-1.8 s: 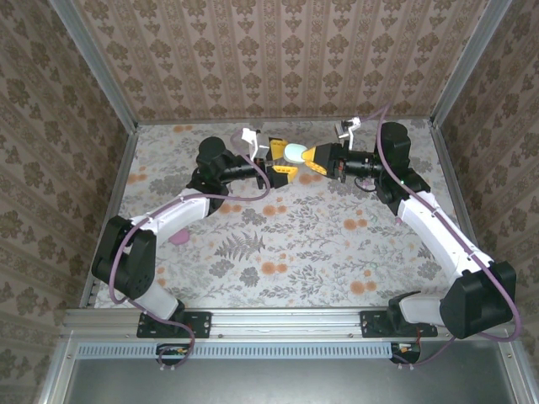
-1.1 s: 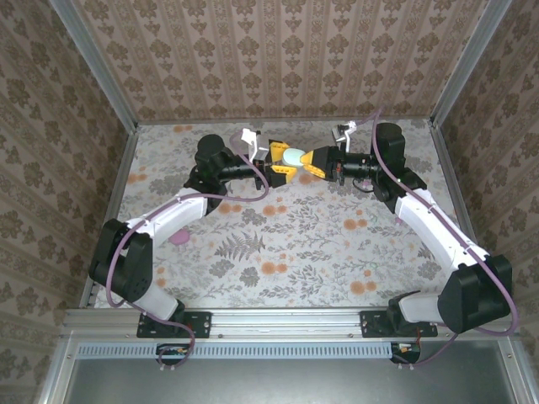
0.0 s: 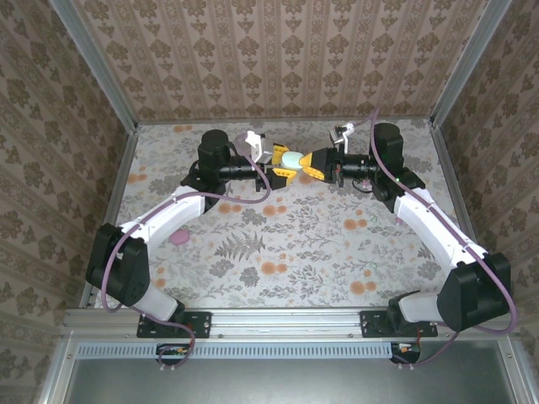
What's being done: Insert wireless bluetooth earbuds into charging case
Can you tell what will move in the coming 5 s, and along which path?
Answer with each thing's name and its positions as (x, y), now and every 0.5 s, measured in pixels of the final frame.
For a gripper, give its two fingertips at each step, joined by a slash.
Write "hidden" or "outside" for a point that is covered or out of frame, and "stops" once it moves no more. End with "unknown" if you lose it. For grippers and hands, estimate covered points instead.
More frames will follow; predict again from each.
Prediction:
robot's right gripper: (302, 163)/(303, 166) (302, 162)/(303, 166) (305, 156)/(311, 166) (305, 166)/(314, 170) (304, 165)/(313, 169) (305, 161)/(314, 166) (308, 152)/(318, 158) (311, 148)/(321, 155) (363, 160)/(373, 168) (377, 209)/(386, 218) (378, 220)/(384, 225)

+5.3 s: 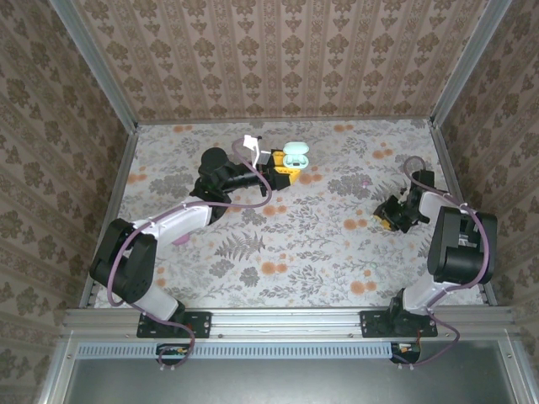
robot's right gripper: (376, 217)/(382, 222) (370, 213)/(376, 220) (357, 213)/(363, 221) (369, 202)/(377, 206) (362, 208)/(371, 209) (362, 214)/(371, 214) (363, 216)/(371, 216) (364, 216)/(371, 216) (363, 214)/(372, 214) (361, 220)/(370, 220) (362, 219)/(371, 220)

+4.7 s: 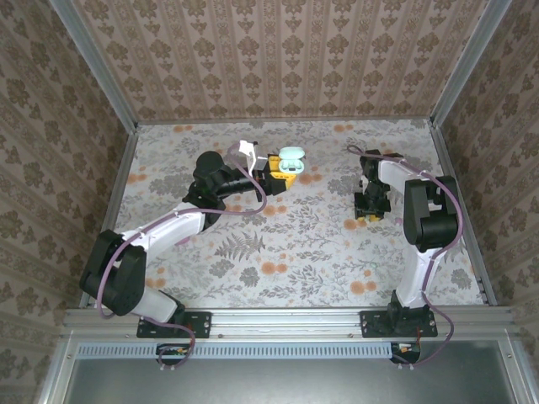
mint green earbud: (368, 219) (368, 219) (368, 219) (364, 217) (363, 216) (364, 218) (363, 221) (355, 218) (328, 194) (325, 186) (321, 178)
robot's right gripper: (361, 220)/(370, 220) (364, 219)/(371, 220) (363, 217)/(372, 218) (358, 217)/(367, 218) (357, 215)/(366, 215) (358, 216)/(366, 216) (360, 218)/(367, 218) (352, 216)/(356, 217) (326, 185)/(328, 188) (324, 174)/(324, 177) (321, 170)/(322, 173)

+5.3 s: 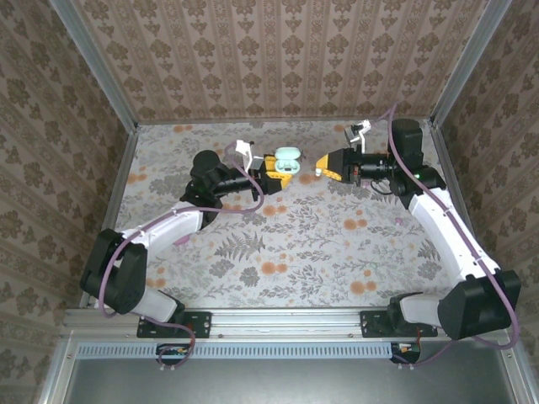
mint green earbud: (318, 173) (309, 169) (303, 169) (300, 169) stops
robot's right gripper: (317, 165)/(318, 167) (307, 161)/(308, 162) (301, 162)/(303, 162) (298, 162)/(301, 162) (296, 161)/(300, 161) (297, 160)/(302, 161) (298, 159)/(304, 160) (298, 158)/(304, 160) (301, 159)/(308, 160) (300, 160)/(304, 161) (299, 160)/(303, 162)

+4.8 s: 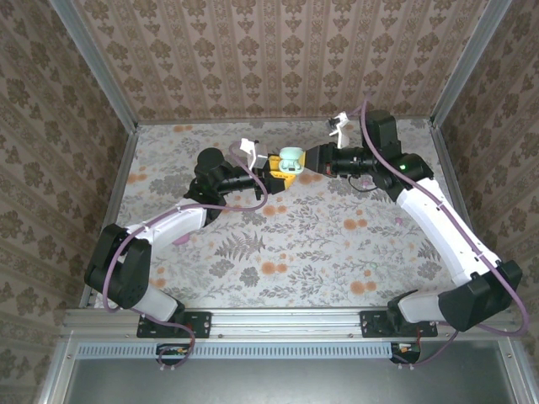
mint green earbud: (373, 265) (373, 265) (373, 265) (373, 265) (373, 265) (373, 266) hidden hidden hidden (286, 167) (286, 167)
robot's right gripper: (299, 161)/(302, 162) (343, 171)/(349, 174) (368, 251)/(379, 259) (365, 249)/(377, 257) (365, 254)/(377, 261) (364, 262)/(376, 268) (368, 264)/(377, 268) (368, 255)/(372, 258) (340, 195)/(344, 198) (295, 159)/(298, 161) (287, 160)/(291, 161)

